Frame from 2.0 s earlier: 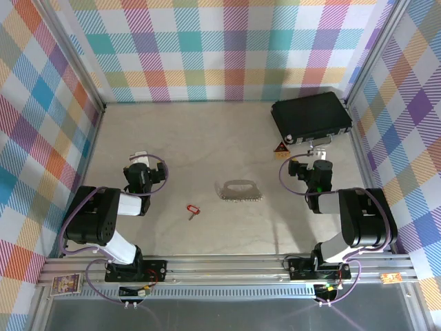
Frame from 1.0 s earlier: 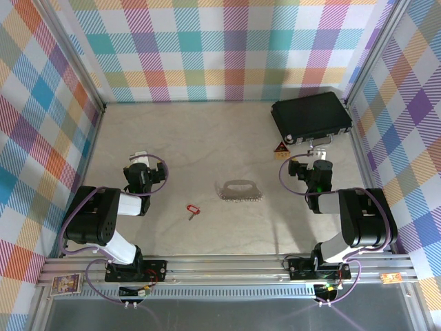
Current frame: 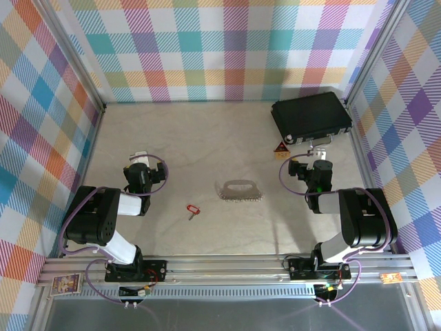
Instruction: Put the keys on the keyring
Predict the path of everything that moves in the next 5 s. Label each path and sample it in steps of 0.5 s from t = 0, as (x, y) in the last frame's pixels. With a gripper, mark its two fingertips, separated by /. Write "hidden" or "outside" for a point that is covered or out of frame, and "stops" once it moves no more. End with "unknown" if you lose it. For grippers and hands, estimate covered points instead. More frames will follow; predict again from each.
robot's left gripper: (135, 166)/(159, 162) (135, 165)/(159, 162) (137, 164)/(160, 162) (133, 155)/(156, 147) (181, 186)/(201, 186) (202, 195)/(217, 194) (212, 189)/(225, 190) (220, 191)/(232, 192) (225, 198)/(236, 200) (232, 207)/(243, 211) (221, 195)/(233, 200)
robot's right gripper: (295, 160)/(318, 161) (295, 160)/(318, 161) (295, 157)/(319, 159) (291, 143)/(316, 145) (261, 179)/(283, 177) (256, 199)/(276, 199) stops

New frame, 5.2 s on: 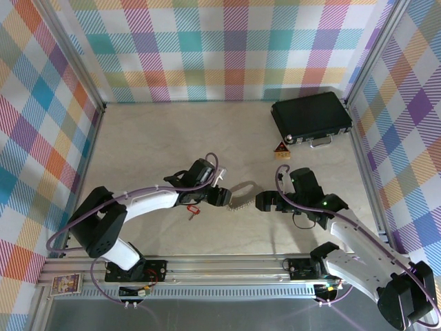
robot's left gripper: (219, 193)/(229, 198) (219, 200)/(227, 202) (212, 194)/(219, 196) (206, 195)/(213, 197) stops
robot's right gripper: (257, 201)/(276, 201) (250, 198)/(265, 197) (235, 191)/(244, 190) (226, 196)/(232, 195) (225, 198)/(231, 197) (225, 200)/(231, 198) (226, 202)/(231, 200) (227, 203)/(231, 201) (227, 204)/(230, 203) stops

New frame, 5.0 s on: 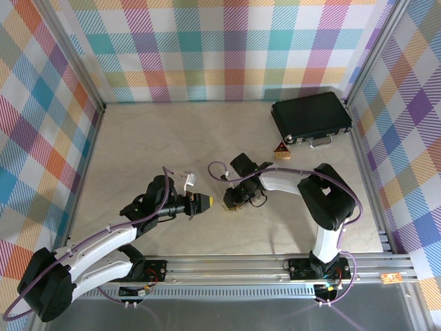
metal plate with keyrings: (241, 197) (240, 197) (239, 197) (237, 198) (228, 211) (226, 215) (222, 214) (215, 211) stops
robot's left gripper: (204, 197)/(212, 199) (204, 198)/(212, 199) (200, 192)/(207, 195) (205, 192)/(210, 196) (215, 195)/(220, 199) (224, 198)/(227, 202) (226, 198)/(229, 201) (216, 197)/(220, 199) (206, 206)/(215, 209) (209, 214)/(217, 218) (214, 217)/(220, 220)
robot's right gripper: (226, 205)/(228, 205) (227, 206)/(227, 206) (227, 203)/(227, 203) (228, 200)/(228, 200) (230, 202)/(230, 202) (231, 202)/(231, 202) (230, 201)/(230, 201) (233, 201)/(239, 194) (237, 211)/(249, 204) (239, 216)/(253, 210) (239, 217)/(254, 211)

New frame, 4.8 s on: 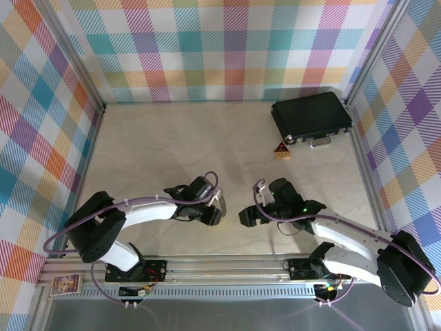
metal plate with keyrings: (214, 208) (216, 210) (216, 210) (217, 210) (218, 210) (217, 210) (215, 210) (214, 210) (214, 211) (216, 212) (225, 216)
robot's left gripper: (212, 215)/(219, 219) (215, 219)/(221, 221) (217, 221)/(221, 222) (219, 222)/(222, 224) (220, 221)/(223, 224) (214, 212)/(221, 216) (207, 207)/(215, 211) (206, 207)/(213, 210) (206, 206)/(213, 209) (206, 206)/(214, 210) (213, 204)/(219, 208)
robot's right gripper: (239, 217)/(254, 211) (240, 216)/(254, 210) (240, 215)/(255, 209) (240, 215)/(255, 209) (240, 217)/(254, 212) (232, 231)/(243, 228) (218, 229)/(227, 227) (217, 228)/(222, 227) (220, 229)/(222, 228) (223, 227)/(223, 227) (231, 217)/(231, 217)

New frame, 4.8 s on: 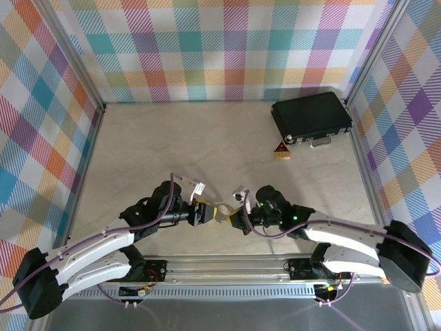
metal plate with keyrings: (220, 212) (234, 220) (236, 221) (236, 219) (236, 217) (235, 218) (234, 218) (235, 221) stops
robot's left gripper: (209, 206)/(216, 209) (224, 207)/(228, 212) (232, 205)/(234, 213) (234, 201)/(235, 208) (235, 204)/(235, 210) (236, 206)/(236, 207) (234, 208)/(234, 208) (233, 209)/(233, 209) (234, 214)/(234, 215) stops
robot's right gripper: (227, 219)/(227, 219) (235, 214)/(235, 214) (237, 208)/(237, 208) (240, 209)/(240, 209) (240, 207)/(240, 207) (239, 207)/(239, 207) (242, 214)/(244, 204) (245, 215)/(248, 202) (242, 217)/(244, 204) (239, 218)/(240, 208) (237, 219)/(238, 210)

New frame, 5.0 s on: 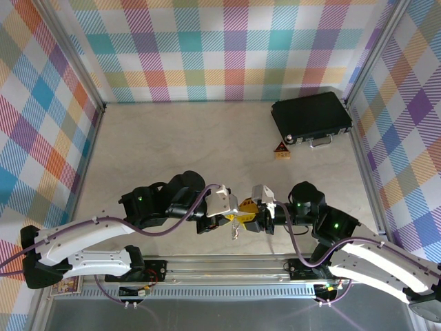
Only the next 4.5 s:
metal plate with keyrings: (236, 223) (234, 225) (233, 227) (234, 226) (236, 228) (236, 227) (235, 225) (235, 220) (227, 198) (207, 175)
robot's left gripper: (233, 216)/(233, 216) (232, 215)/(232, 216) (232, 215)/(232, 216) (229, 212)/(231, 222) (234, 211)/(235, 220) (235, 214)/(236, 216) (236, 215)/(236, 215) (235, 209)/(235, 209) (225, 187)/(225, 188) (202, 157)/(202, 158)
robot's right gripper: (237, 219)/(238, 210) (236, 220)/(236, 213) (235, 218)/(235, 217) (238, 217)/(238, 217) (236, 216)/(236, 216) (238, 217)/(238, 217) (239, 217)/(239, 217) (238, 223)/(238, 201) (234, 210)/(246, 190) (219, 213)/(233, 199)

